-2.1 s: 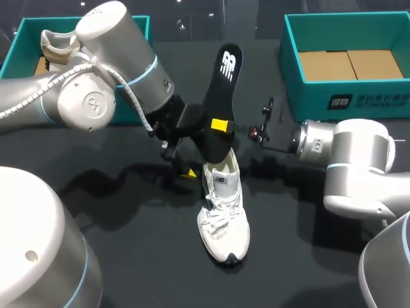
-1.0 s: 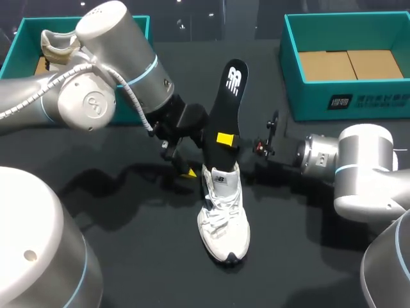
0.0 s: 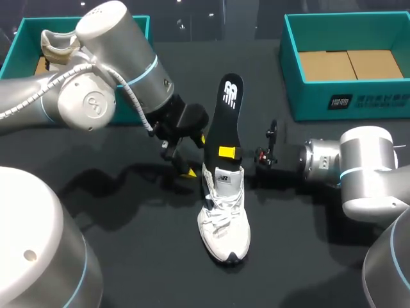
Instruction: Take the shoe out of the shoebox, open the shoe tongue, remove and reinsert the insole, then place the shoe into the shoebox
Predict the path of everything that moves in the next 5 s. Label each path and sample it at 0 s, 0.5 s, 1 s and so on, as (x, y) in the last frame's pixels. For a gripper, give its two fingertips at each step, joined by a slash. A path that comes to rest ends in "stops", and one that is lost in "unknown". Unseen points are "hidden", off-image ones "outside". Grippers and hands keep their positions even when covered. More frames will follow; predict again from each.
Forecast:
black insole with white logo: (224, 135) (221, 142) (218, 150) (217, 148) (216, 146) (216, 146) (217, 147) (220, 152) (221, 163) stops
robot's right gripper: (219, 153)/(219, 153) (217, 160)/(217, 160) (215, 169)/(215, 169) (214, 169)/(214, 168) (212, 165)/(212, 164) (211, 158)/(211, 157) (211, 150)/(211, 149) (212, 149)/(212, 149) (214, 166)/(214, 166) (211, 160)/(210, 159) (210, 147)/(210, 147)

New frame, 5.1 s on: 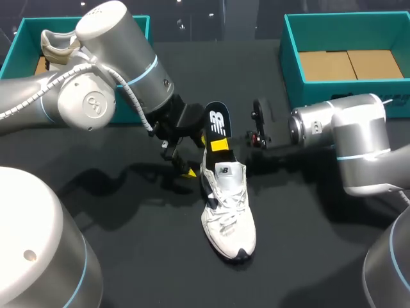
black insole with white logo: (222, 165) (226, 182) (224, 182) (225, 184) (226, 191) (226, 193) (227, 198) stops
robot's right gripper: (211, 148)/(211, 148) (215, 166)/(215, 166) (209, 159)/(208, 158) (209, 153)/(209, 153) (210, 166)/(210, 166) (208, 155)/(208, 155) (212, 156)/(212, 156) (210, 166)/(210, 166) (211, 156)/(212, 155) (214, 162)/(214, 162) (216, 160)/(218, 160)

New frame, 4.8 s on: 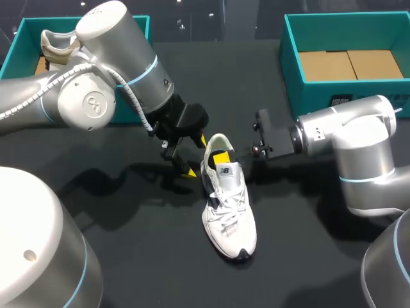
robot's left gripper: (201, 150)/(193, 176) (199, 145)/(191, 172) (181, 138)/(172, 165) (160, 130)/(146, 154) (143, 118)/(122, 138) (132, 110)/(109, 128) (116, 99)/(87, 114) (112, 93)/(83, 108) stops
robot's right gripper: (214, 162)/(214, 162) (223, 154)/(225, 154) (242, 143)/(244, 144) (262, 132)/(267, 135) (267, 128)/(270, 130) (259, 129)/(259, 129) (228, 139)/(228, 139) (219, 144)/(219, 144) (215, 146)/(215, 146) (216, 153)/(216, 153) (219, 159)/(219, 159)

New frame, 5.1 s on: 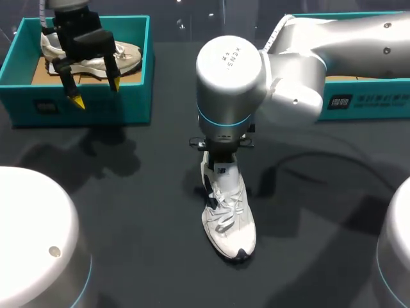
robot's right gripper: (219, 161)/(219, 161) (216, 155)/(216, 155) (218, 166)/(218, 166) (215, 160)/(215, 160) (220, 164)/(220, 164) (215, 172)/(225, 170) (208, 175)/(231, 170) (204, 176)/(238, 170) (208, 176)/(237, 172) (208, 180)/(241, 175) (212, 186)/(244, 183)

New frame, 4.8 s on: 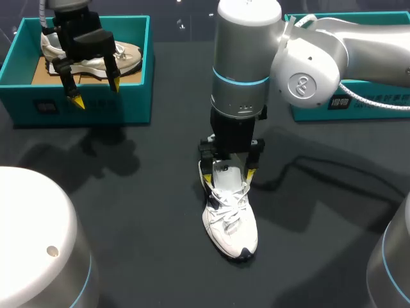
robot's right gripper: (209, 182)/(242, 178) (217, 192)/(246, 189) (228, 202)/(244, 201) (227, 184)/(238, 182) (221, 179)/(229, 177) (217, 172)/(225, 169) (220, 161)/(234, 145) (223, 162)/(225, 135) (217, 149)/(209, 121) (216, 151)/(209, 125) (218, 157)/(213, 133)

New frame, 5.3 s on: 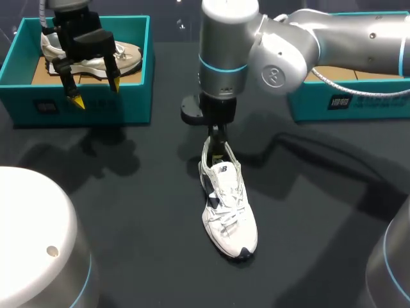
white sneaker: (227, 199) (234, 186) (242, 174) (248, 163) (263, 141) (298, 105) (333, 81) (369, 57) (396, 38) (391, 31) (378, 27)
robot's right gripper: (216, 159)/(212, 138) (215, 157)/(213, 148) (218, 147)/(217, 143) (234, 116)/(233, 111) (239, 111)/(238, 106) (289, 50)/(288, 45) (338, 20)/(337, 16) (351, 15)/(350, 10) (388, 1)/outside (409, 7)/outside outside

